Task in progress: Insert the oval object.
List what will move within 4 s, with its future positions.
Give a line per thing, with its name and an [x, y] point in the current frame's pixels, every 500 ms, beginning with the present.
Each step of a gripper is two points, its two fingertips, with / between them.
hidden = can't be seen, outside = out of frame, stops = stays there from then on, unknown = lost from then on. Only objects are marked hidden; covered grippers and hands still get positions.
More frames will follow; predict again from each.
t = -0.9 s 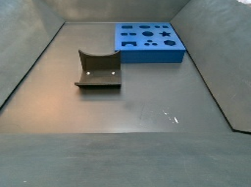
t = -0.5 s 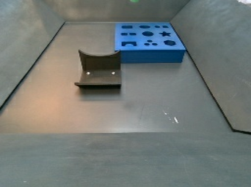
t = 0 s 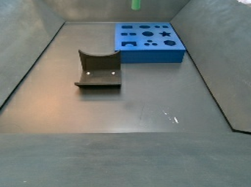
green oval peg: [136, 4] [138, 5] [140, 6] [140, 8] [142, 10] [145, 12] [146, 13] stops
robot gripper: outside outside outside outside outside outside outside [146, 2]/[146, 0] [145, 9]/[146, 7]

